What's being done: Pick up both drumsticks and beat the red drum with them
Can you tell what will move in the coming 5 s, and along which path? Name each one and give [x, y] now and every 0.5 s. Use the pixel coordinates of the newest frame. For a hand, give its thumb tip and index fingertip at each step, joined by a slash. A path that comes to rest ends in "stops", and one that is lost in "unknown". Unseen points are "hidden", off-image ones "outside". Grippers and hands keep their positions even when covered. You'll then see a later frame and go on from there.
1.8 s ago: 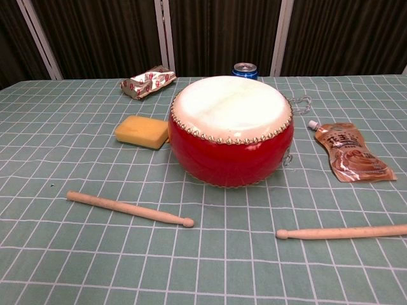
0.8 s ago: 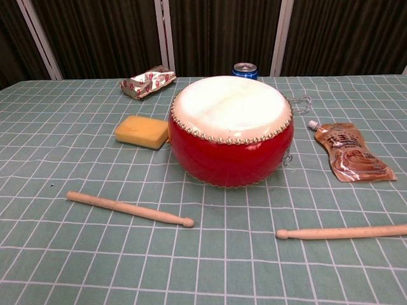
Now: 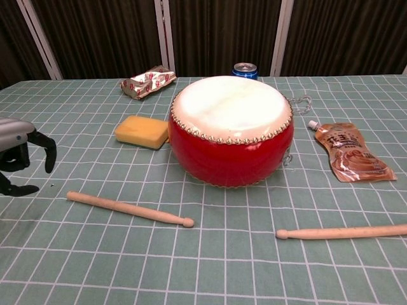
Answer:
wooden drumstick: [130, 209] [130, 209] [131, 209] [130, 200] [102, 153] [67, 101] [54, 100] [51, 103] [51, 104] [50, 102] [48, 83]
wooden drumstick: [348, 233] [348, 233] [348, 233] [348, 233] [348, 233] [348, 233] [348, 233] [348, 233] [348, 232] [344, 217] [361, 132]
left robot hand: [38, 189]/[48, 172] [77, 199]/[86, 185] [93, 205]/[99, 194] [91, 197]/[94, 186] [56, 156]/[58, 143] [13, 111]/[14, 97] [0, 111]/[1, 97] [0, 114]/[0, 99] [0, 115]/[0, 100] [0, 114]/[0, 98] outside
right robot hand: outside outside outside outside outside outside [402, 222]/[398, 204] [395, 234]/[389, 215] [392, 238]/[388, 223] [395, 218]/[391, 206] outside

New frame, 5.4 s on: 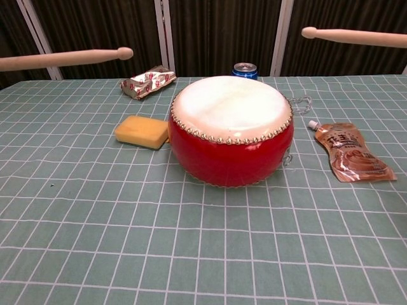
wooden drumstick: [46, 60] [53, 35] [50, 21] [47, 14] [55, 24] [97, 23] [149, 42] [169, 91] [181, 57] hidden hidden
wooden drumstick: [382, 39] [300, 64] [291, 46] [301, 62] [330, 71] [363, 15] [387, 11] [402, 9] [402, 2] [365, 11] [312, 74]
left robot hand: outside [4, 51]/[1, 35] [2, 46]/[0, 29] outside [10, 41]/[7, 26] [54, 37]/[49, 22] [110, 51]/[109, 36] [132, 96]/[136, 84] [145, 62]/[146, 44] outside outside
right robot hand: outside [353, 71]/[352, 55] [338, 56]/[339, 40] [340, 74]/[340, 60] [374, 81]/[372, 68] [403, 30]/[403, 13] outside outside outside [386, 24]/[388, 8] [359, 81]/[357, 67]

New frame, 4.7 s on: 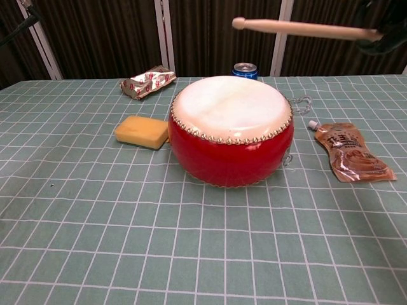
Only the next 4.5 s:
wooden drumstick: hidden hidden hidden [200, 17] [149, 107] [169, 67] [122, 118] [132, 166] [118, 201] [120, 203]
wooden drumstick: [308, 30] [315, 103] [350, 42] [380, 34] [401, 41] [404, 38] [406, 118] [406, 180] [406, 201] [406, 214]
left robot hand: outside outside [112, 0]/[112, 0] [156, 24]/[156, 6] [113, 116]/[118, 105] [130, 70]/[135, 54] [71, 121]/[74, 107] [84, 173]/[85, 160] [74, 195]/[83, 179] [69, 193]/[94, 144]
right robot hand: [357, 43]/[357, 25] [360, 107]/[356, 95] [401, 47]/[400, 29] outside outside outside outside outside outside outside

